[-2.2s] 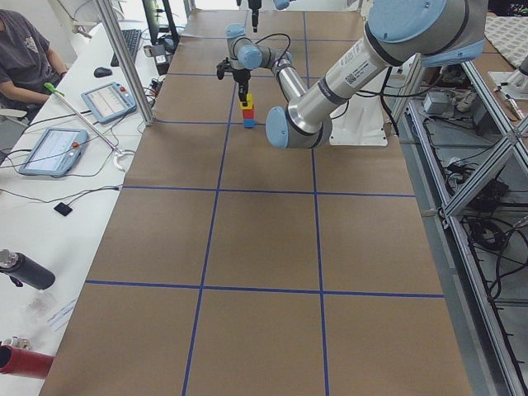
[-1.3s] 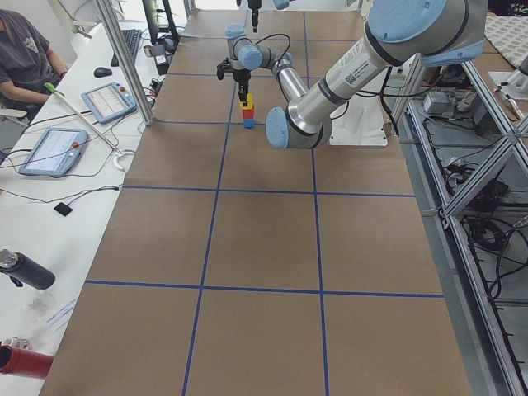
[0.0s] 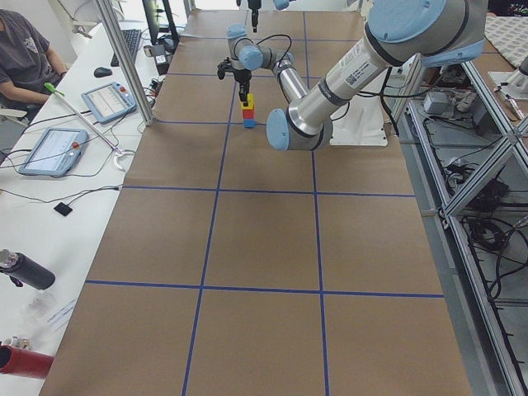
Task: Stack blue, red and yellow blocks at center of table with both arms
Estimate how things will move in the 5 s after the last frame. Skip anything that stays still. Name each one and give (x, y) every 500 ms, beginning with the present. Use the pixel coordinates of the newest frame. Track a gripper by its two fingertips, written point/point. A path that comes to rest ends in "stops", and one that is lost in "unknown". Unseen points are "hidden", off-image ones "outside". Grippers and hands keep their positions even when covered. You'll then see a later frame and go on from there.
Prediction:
robot's left gripper: (246, 107)/(248, 100) (246, 108)/(248, 101) (246, 108)/(248, 101) (246, 107)/(248, 101) (247, 107)/(248, 100) (247, 107)/(249, 100) (248, 107)/(249, 100) (247, 108)/(249, 96) (247, 106)/(249, 94) (244, 121)/(249, 108) (231, 173)/(242, 156)

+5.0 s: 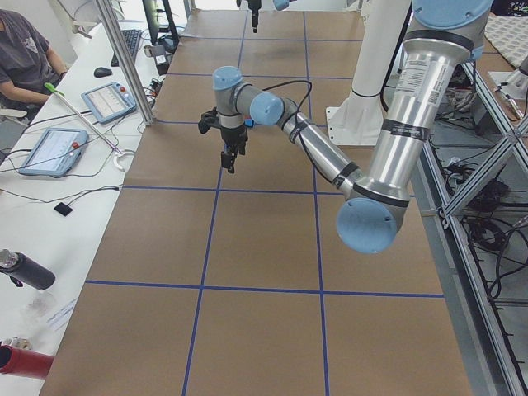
robot's left gripper: (232, 170)/(242, 154) (215, 228)/(226, 205) (210, 247)/(222, 222) (210, 256)/(221, 229) (210, 259)/(220, 233) (220, 272)/(228, 244) (234, 279)/(237, 250) (237, 279)/(240, 250) (235, 277)/(238, 248) stops
robot's right gripper: (257, 35)/(258, 28) (257, 32)/(258, 25) (254, 26)/(256, 20) (253, 14)/(255, 9) (255, 14)/(256, 8) (254, 11)/(254, 4) (254, 10)/(254, 3) (255, 11)/(255, 3) (255, 11)/(256, 3) stops

